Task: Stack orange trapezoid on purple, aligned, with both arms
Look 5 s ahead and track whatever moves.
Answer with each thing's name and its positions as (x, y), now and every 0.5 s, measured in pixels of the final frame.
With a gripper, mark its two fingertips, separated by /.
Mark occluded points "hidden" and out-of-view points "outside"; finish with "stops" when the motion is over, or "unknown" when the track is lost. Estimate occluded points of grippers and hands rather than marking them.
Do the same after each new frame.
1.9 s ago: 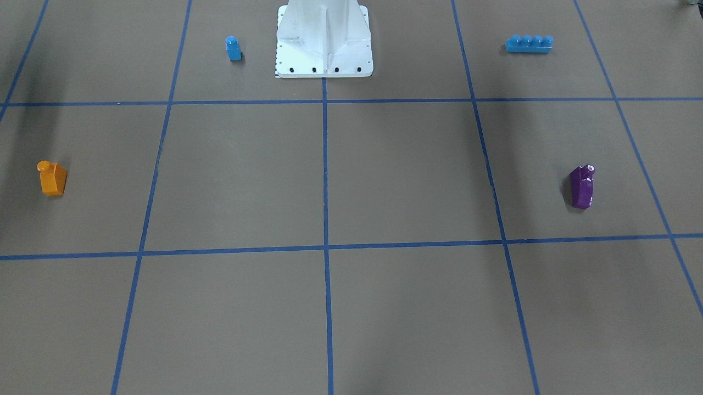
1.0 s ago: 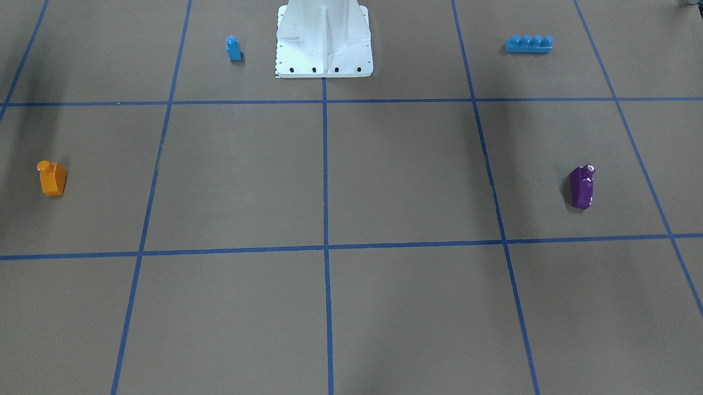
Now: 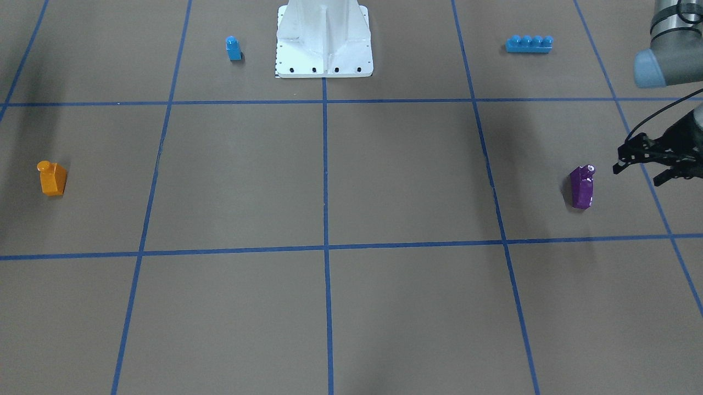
purple trapezoid block: (582, 187) (582, 187) (582, 187) (582, 187) (578, 185) (555, 181) (486, 171) (379, 167) (329, 172) (323, 178) (323, 179)
robot's left gripper: (652, 183)/(614, 172) (602, 184)/(567, 176) (595, 183)/(563, 175) (592, 182)/(567, 176) (586, 181)/(573, 178) (572, 174)/(558, 172) (478, 156)/(463, 157) (370, 145)/(355, 146) (331, 170)/(317, 169) stops

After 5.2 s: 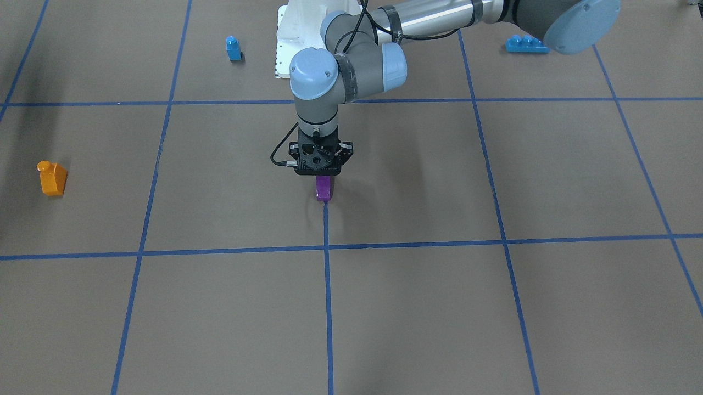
robot's left gripper: (331, 171)/(317, 171) (332, 170)/(315, 170) (342, 161)/(304, 160) (407, 136)/(366, 130) (530, 149)/(485, 134) (563, 153)/(518, 135) (572, 153)/(527, 134) stops
robot's right gripper: outside outside outside outside (13, 137)/outside (37, 155)/outside (51, 165)/(9, 170) (63, 167)/(24, 171) (63, 175)/(42, 178) stops

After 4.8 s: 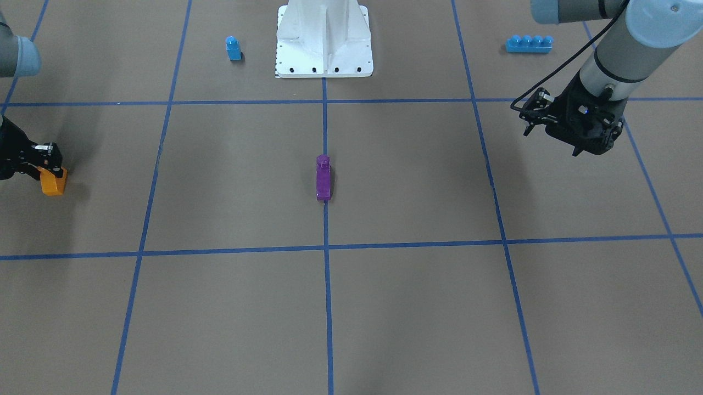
orange trapezoid block: (52, 179) (87, 178) (122, 178) (157, 178) (220, 169) (283, 161) (315, 156) (318, 155) stops
robot's left gripper: (572, 153)/(527, 134) (572, 152)/(527, 134) (592, 153)/(545, 136) (634, 147)/(586, 133) (648, 145)/(599, 132) stops
robot's right gripper: (63, 174)/(43, 177) (63, 175)/(48, 177) (92, 183)/(76, 186) (167, 173)/(151, 174) (257, 162)/(241, 162) (314, 155)/(299, 154) (325, 154)/(311, 153) (324, 154)/(309, 154) (327, 153)/(313, 154) stops

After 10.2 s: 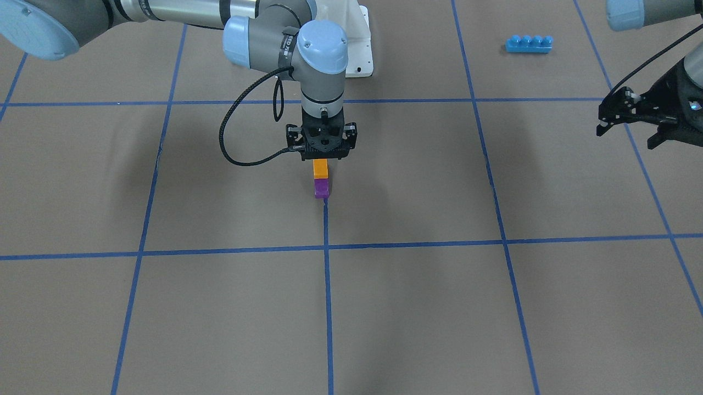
robot's left gripper: (647, 145)/(599, 133) (647, 145)/(599, 133) (649, 146)/(601, 133) (680, 149)/(630, 135) outside/(696, 132) outside outside outside outside stops
robot's right gripper: (338, 159)/(307, 160) (339, 157)/(300, 159) (272, 168)/(227, 172) (134, 186)/(80, 196) outside outside outside outside outside stops

